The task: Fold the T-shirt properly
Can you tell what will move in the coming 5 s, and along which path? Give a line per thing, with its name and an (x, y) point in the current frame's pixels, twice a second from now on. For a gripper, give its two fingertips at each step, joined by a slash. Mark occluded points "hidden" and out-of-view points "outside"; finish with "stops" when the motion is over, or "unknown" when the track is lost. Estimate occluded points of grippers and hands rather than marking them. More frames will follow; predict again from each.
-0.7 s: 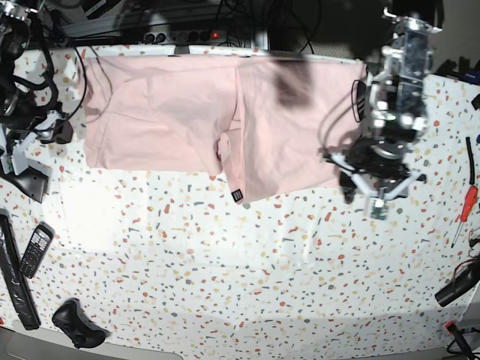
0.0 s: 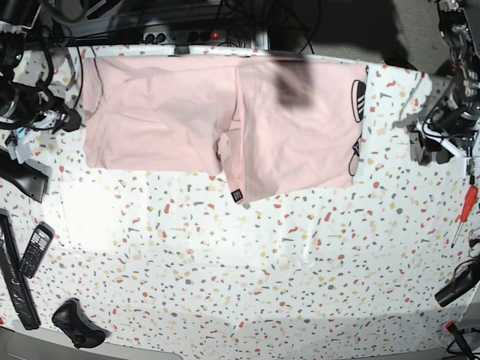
pink T-shirt with black lettering: (226, 121) (224, 121) (221, 121) (228, 125) (263, 128) (282, 128) (285, 126) (287, 124) (287, 124) (287, 124) (291, 123)
robot's left gripper: (436, 172)/(420, 172) (432, 157)/(417, 157) (435, 154)/(419, 154) (436, 151)/(421, 151) (436, 151)/(421, 151) (433, 151)/(418, 150) (432, 152)/(417, 151) (432, 151)/(417, 151) (409, 164)/(394, 162) (322, 164)/(306, 149) (301, 151)/(284, 136)
robot's right gripper: (76, 136)/(65, 137) (122, 127)/(111, 130) (123, 133)/(122, 133) (123, 161)/(122, 161) (249, 164)/(248, 165) (317, 174)/(316, 174) (350, 163)/(349, 164) (391, 168)/(380, 182) (262, 229)/(246, 239) (176, 200)/(161, 206) (162, 196)/(148, 202)

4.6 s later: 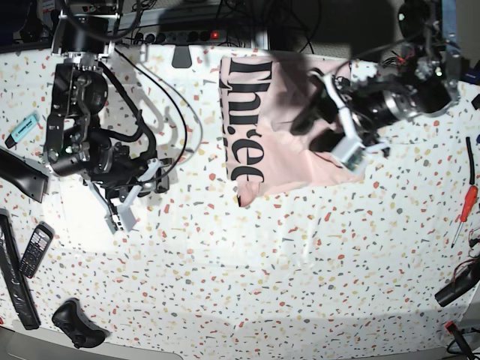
pink T-shirt with black lettering: (287, 124) (293, 123) (298, 122) (302, 121) (302, 121) (302, 121) (296, 128) (283, 155) (296, 170) (310, 169) (310, 169)
robot's left gripper: (302, 153)/(286, 138) (293, 145)/(291, 143) (331, 117)/(330, 116) (389, 112)/(377, 95) (358, 126)/(358, 126) (355, 93)/(355, 93) (345, 97)/(345, 97) (334, 169)/(334, 169) (346, 202)/(346, 202) (361, 226)/(361, 226) (420, 158)/(420, 158)
robot's right gripper: (168, 197)/(153, 202) (162, 196)/(148, 202) (163, 198)/(148, 203) (163, 198)/(148, 203) (182, 208)/(179, 209) (271, 209)/(271, 209) (256, 188)/(256, 188) (208, 193)/(208, 193) (233, 161)/(233, 161) (238, 168)/(238, 169) (130, 137)/(129, 137)

